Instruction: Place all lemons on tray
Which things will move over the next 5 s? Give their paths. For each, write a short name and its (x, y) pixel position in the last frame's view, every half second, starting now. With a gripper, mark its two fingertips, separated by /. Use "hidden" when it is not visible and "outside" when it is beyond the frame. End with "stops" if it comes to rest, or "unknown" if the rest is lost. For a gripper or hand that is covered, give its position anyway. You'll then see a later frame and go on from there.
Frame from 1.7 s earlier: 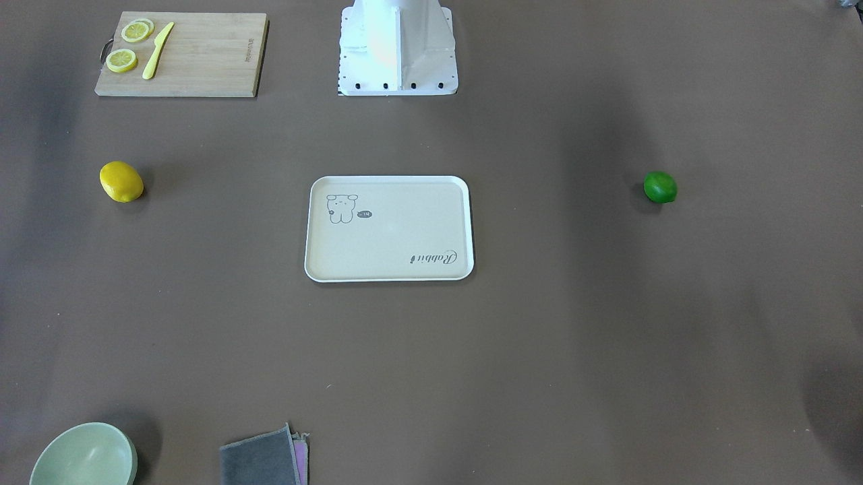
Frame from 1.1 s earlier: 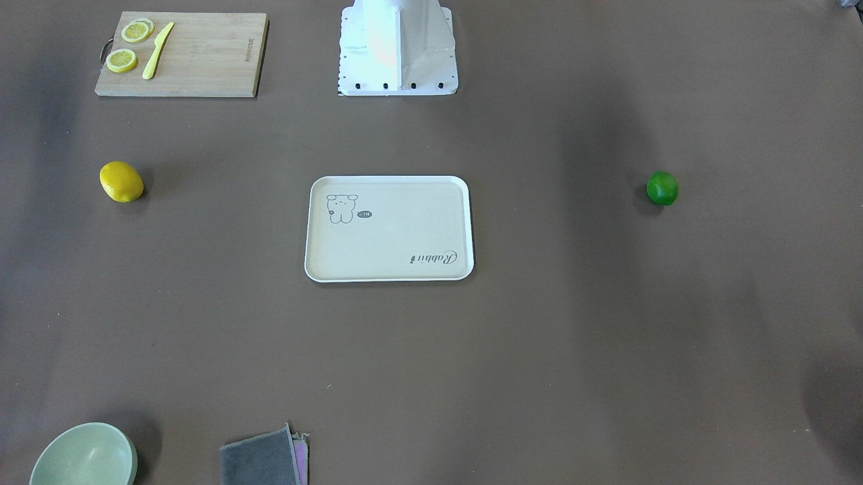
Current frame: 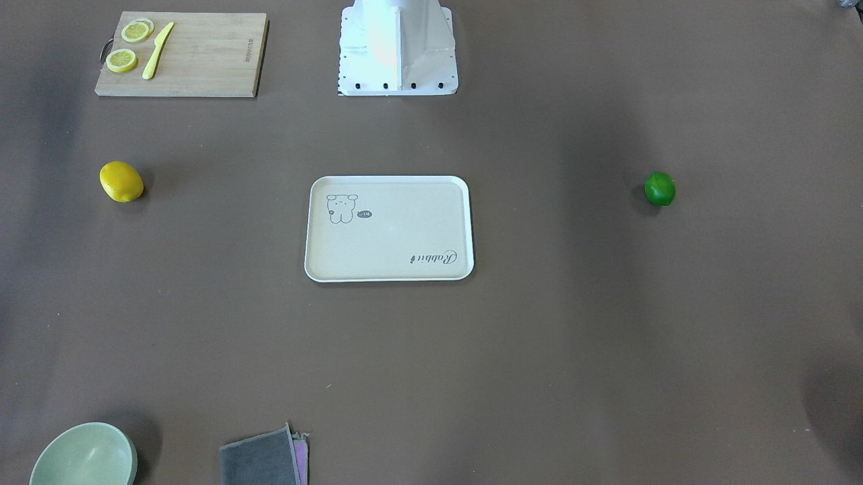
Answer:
green lime: (659, 189) (660, 188) (660, 188) (661, 187) (660, 188) (660, 189) (636, 191) (588, 194) (511, 190) (426, 185) (414, 207)
robot's left gripper: outside (847, 205)/(795, 176) (749, 194)/(708, 169) (710, 183)/(671, 163) (687, 187)/(649, 170) (678, 203)/(642, 186) (660, 202)/(638, 191) (607, 211)/(586, 200) (507, 205)/(486, 194) (427, 199)/(404, 189) (427, 210)/(399, 199)
robot's right gripper: outside outside (26, 156)/outside (28, 157)/outside (28, 159)/outside (27, 161)/outside (27, 161)/outside (27, 161)/outside (30, 161)/outside (37, 163)/outside (41, 165)/outside

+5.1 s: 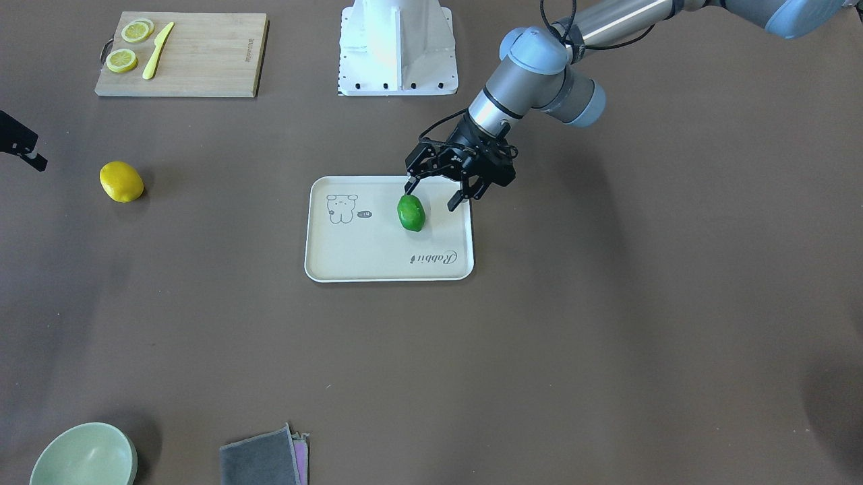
yellow lemon: (121, 182) (121, 182) (121, 182) (121, 182) (121, 182) (140, 188) (172, 199) (259, 208) (330, 227) (348, 243) (351, 243)
robot's left gripper: (440, 212)/(405, 198) (500, 216)/(458, 198) (508, 217)/(465, 199) stops
robot's right gripper: (41, 168)/outside (57, 184)/outside (113, 169)/(58, 184) (130, 163)/(79, 180) (137, 171)/(88, 187) (142, 180)/(108, 192) (175, 194)/(140, 204) (279, 203)/(244, 202) (361, 225)/(329, 219) (344, 218)/(294, 212) (223, 204)/(161, 209)

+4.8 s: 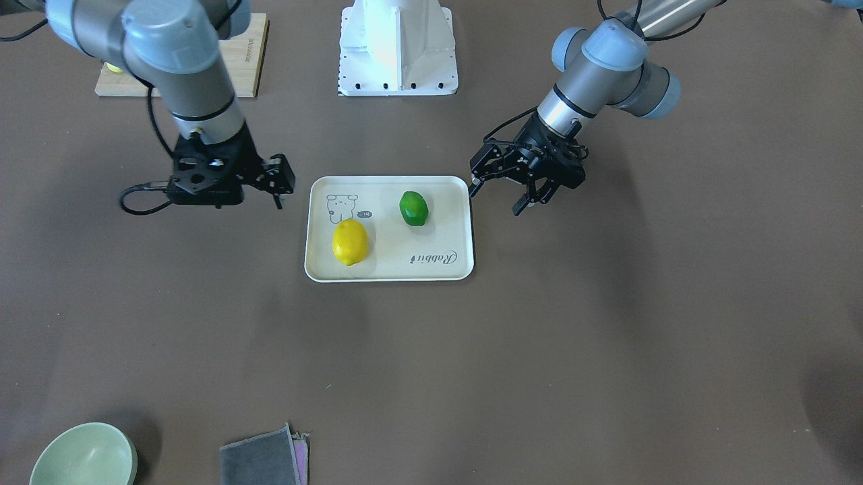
robot's left gripper: (508, 216)/(467, 198) (514, 214)/(473, 198) (533, 214)/(492, 194) (655, 243)/(607, 219) outside/(820, 211) outside outside outside outside outside outside
robot's right gripper: (277, 205)/(220, 205) (84, 206)/(12, 220) outside outside outside outside outside outside outside outside outside

